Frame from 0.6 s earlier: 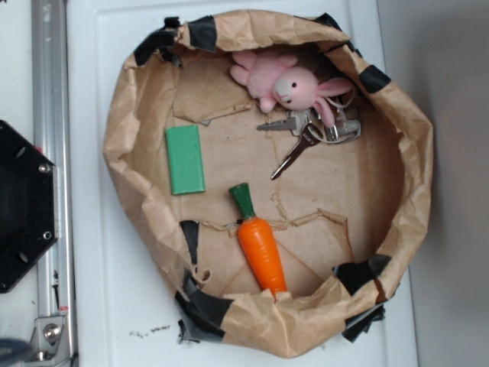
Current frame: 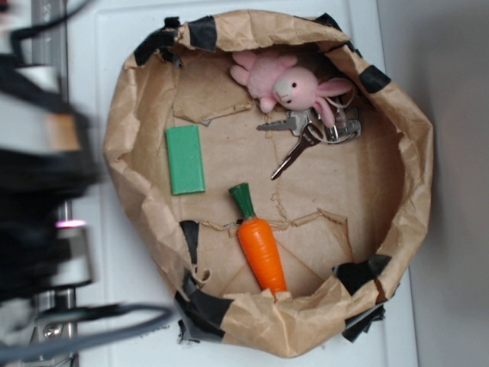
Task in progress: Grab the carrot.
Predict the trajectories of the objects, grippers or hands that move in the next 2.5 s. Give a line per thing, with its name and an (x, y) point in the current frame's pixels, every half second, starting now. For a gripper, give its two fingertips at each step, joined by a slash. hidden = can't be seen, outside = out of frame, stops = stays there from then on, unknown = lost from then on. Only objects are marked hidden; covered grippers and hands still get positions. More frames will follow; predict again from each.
orange toy carrot: (259, 244) (268, 251) (276, 257) (285, 264) (301, 212) (316, 158)
black robot gripper: (61, 210)/(61, 138) (126, 229)/(134, 172) (191, 247)/(208, 206) (255, 265)/(281, 241) (285, 223)/(302, 194) (303, 177)/(308, 140)

